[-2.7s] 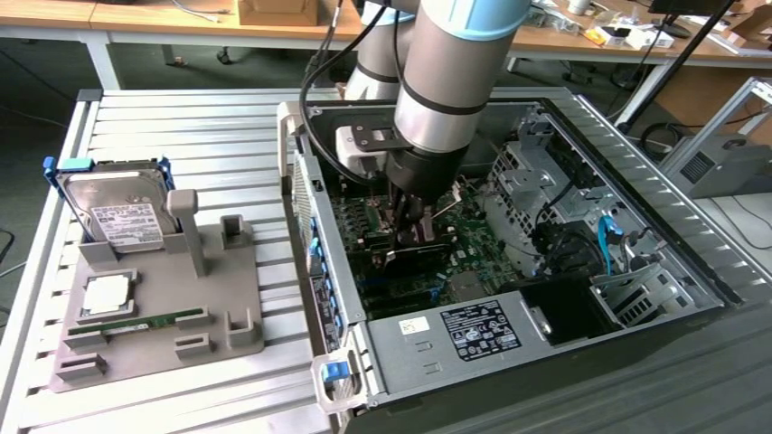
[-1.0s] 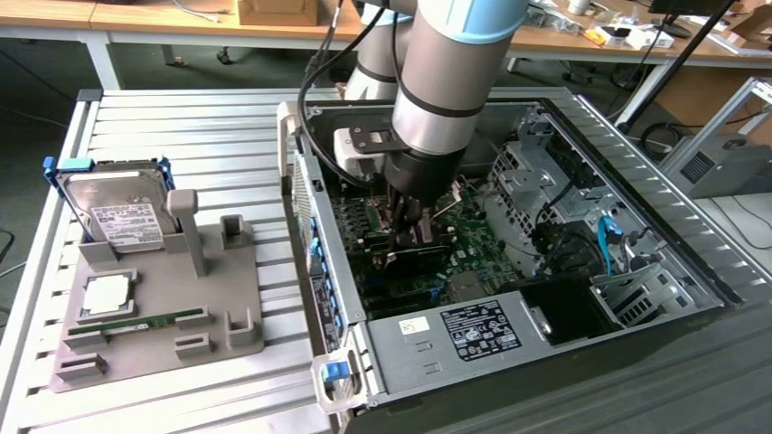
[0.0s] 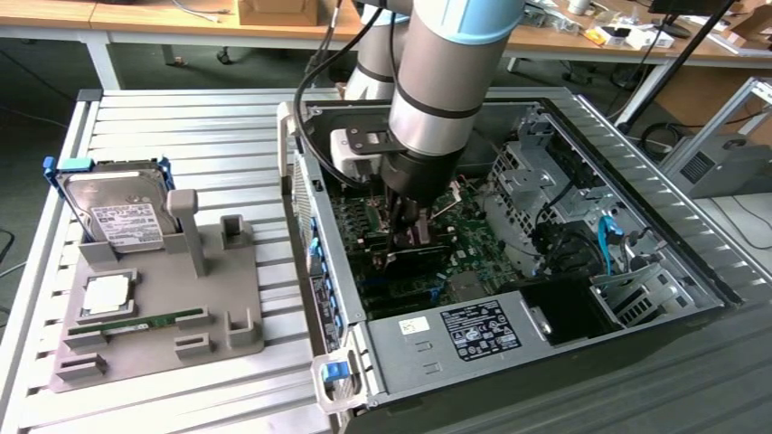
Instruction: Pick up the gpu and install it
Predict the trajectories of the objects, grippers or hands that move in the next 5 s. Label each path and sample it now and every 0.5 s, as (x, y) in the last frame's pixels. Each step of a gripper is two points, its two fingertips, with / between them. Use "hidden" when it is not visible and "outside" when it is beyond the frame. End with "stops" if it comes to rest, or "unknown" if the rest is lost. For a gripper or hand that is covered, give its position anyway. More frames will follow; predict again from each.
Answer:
gripper: (390, 248)/(390, 249) (389, 249)/(390, 250) (388, 250)/(388, 250) (388, 250)/(388, 251) (388, 251)/(388, 251) (388, 251)/(388, 251) (388, 251)/(388, 251) (388, 250)/(388, 251) (390, 243)/(390, 243) (392, 235)/(392, 236) (395, 227)/(395, 227)

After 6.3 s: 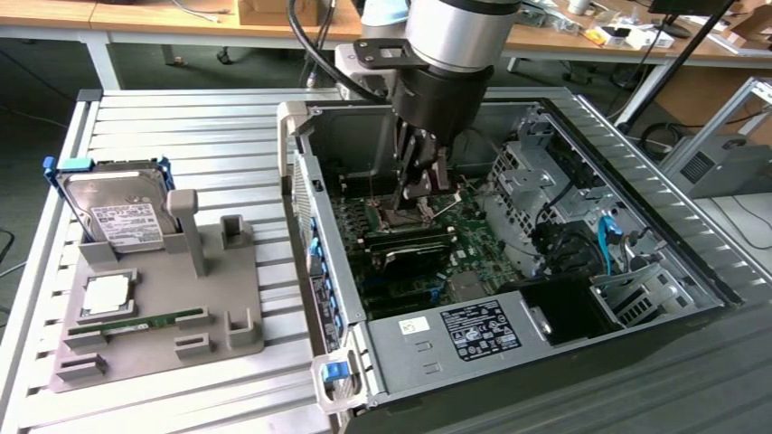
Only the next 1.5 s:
gripper: (401, 204)/(402, 205) (402, 203)/(402, 203) (410, 202)/(410, 202) (424, 200)/(424, 201)

